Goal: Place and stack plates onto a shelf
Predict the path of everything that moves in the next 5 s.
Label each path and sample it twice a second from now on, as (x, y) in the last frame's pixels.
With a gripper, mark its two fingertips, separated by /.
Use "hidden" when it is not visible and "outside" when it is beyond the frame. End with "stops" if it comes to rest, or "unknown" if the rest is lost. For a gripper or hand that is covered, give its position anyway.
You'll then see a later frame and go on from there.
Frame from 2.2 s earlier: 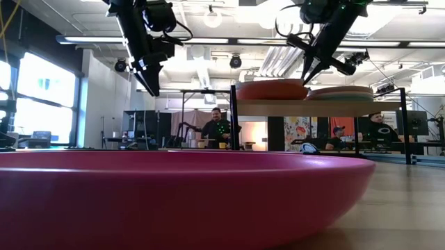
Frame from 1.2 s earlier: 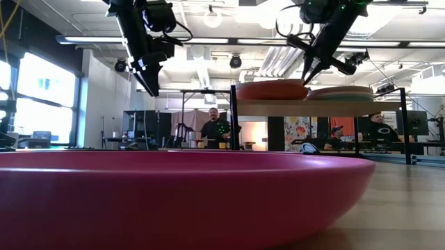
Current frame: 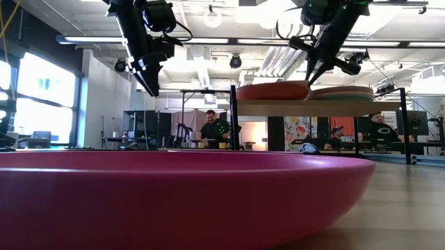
robot's left gripper: (154, 96)/(157, 96) (154, 96)/(157, 96) (155, 95)/(158, 96) (155, 95)/(158, 96) (155, 96)/(158, 96) (155, 96)/(158, 96) (155, 95)/(158, 96) (155, 95)/(158, 96) (155, 95)/(158, 96) (162, 93)/(168, 92) (171, 90)/(178, 87)
robot's right gripper: (305, 87)/(305, 87) (305, 87)/(305, 87) (305, 87)/(305, 87) (306, 87)/(306, 87) (304, 86)/(304, 86) (306, 87)/(306, 87) (304, 87)/(309, 89) (306, 72)/(312, 75) (300, 49)/(305, 55) (304, 33)/(310, 40) (323, 11)/(327, 21)

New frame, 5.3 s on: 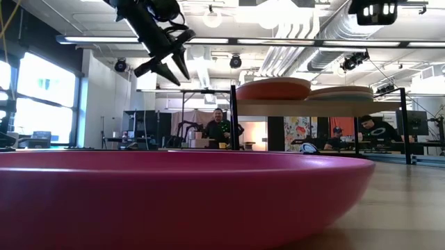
purple plate: (233, 161) (233, 161) (233, 161) (233, 161) (234, 156) (236, 138) (230, 78) (228, 32) (244, 44) (261, 66) (267, 70)
robot's left gripper: (181, 85)/(189, 80) (186, 80)/(195, 73) (185, 129)/(197, 123) (179, 163)/(192, 160) (186, 163)/(190, 163) (192, 136)/(192, 136) (190, 68)/(190, 68) (199, 40)/(199, 40) (216, 49)/(217, 49) (234, 78)/(234, 78) (239, 80)/(239, 80)
robot's right gripper: outside/(350, 11) (365, 2)/(364, 15) (365, 2)/(364, 15) (365, 2)/(364, 15) (361, 5)/(360, 17) (346, 15)/(349, 25) (328, 25)/(334, 32) (288, 12)/(294, 18) (289, 5)/(294, 8) (292, 10)/(297, 13) (292, 18)/(297, 21)

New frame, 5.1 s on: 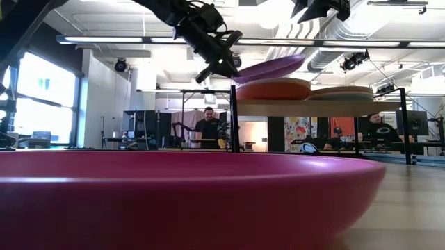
purple plate: (268, 69) (269, 70) (269, 77) (270, 83) stops
robot's left gripper: (240, 80)/(240, 80) (240, 80)/(240, 80) (239, 81)/(241, 79) (241, 78)/(244, 75) (238, 81)/(241, 78) (241, 72)/(243, 68) (204, 45)/(207, 41) (160, 24)/(162, 20) (141, 7)/(142, 3) outside outside
robot's right gripper: (291, 19)/(296, 21) (291, 20)/(296, 23) (291, 20)/(296, 23) (291, 20)/(296, 23) (291, 21)/(297, 24) (279, 22)/(284, 27) (274, 35)/(279, 42) (252, 43)/(259, 53) (252, 83)/(262, 96) (276, 138)/(286, 150) (276, 165)/(287, 174)

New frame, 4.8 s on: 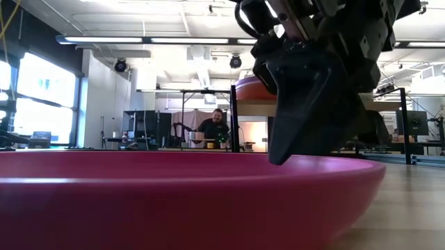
pink plate: (170, 205) (186, 203) (202, 174) (224, 22) (255, 29) (266, 52) (271, 74) (272, 77) stops
robot's left gripper: outside (137, 1)/outside (139, 4)/(141, 0) (139, 4)/(141, 1) (143, 14)/(144, 11) (145, 26)/(147, 25) (150, 31)/(152, 30) stops
robot's right gripper: (277, 161)/(288, 171) (280, 171)/(281, 172) (288, 144)/(288, 144) (281, 64)/(281, 64) (292, 41)/(292, 41) (306, 63)/(306, 63) (301, 80)/(301, 80) (303, 85)/(303, 85) (302, 84)/(305, 86) (302, 68)/(307, 72) (284, 53)/(290, 59)

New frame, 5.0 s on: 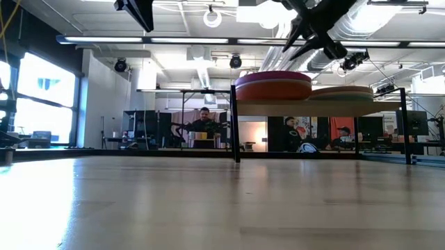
robot's left gripper: (150, 33)/(152, 32) (151, 33)/(154, 32) (151, 33)/(153, 32) (144, 32)/(145, 29) (126, 38)/(126, 34) (116, 68)/(115, 64) (116, 88)/(115, 86) (116, 90)/(114, 88) (116, 90)/(114, 87) (117, 88)/(115, 85) (116, 69)/(114, 66)
robot's right gripper: (284, 53)/(290, 59) (278, 71)/(285, 76) (279, 77)/(285, 82) (278, 16)/(281, 23) (288, 6)/(288, 14) (292, 34)/(292, 42) (297, 49)/(297, 57) (305, 60)/(302, 67) (329, 94)/(326, 100) (336, 92)/(334, 97) (341, 97)/(339, 101)

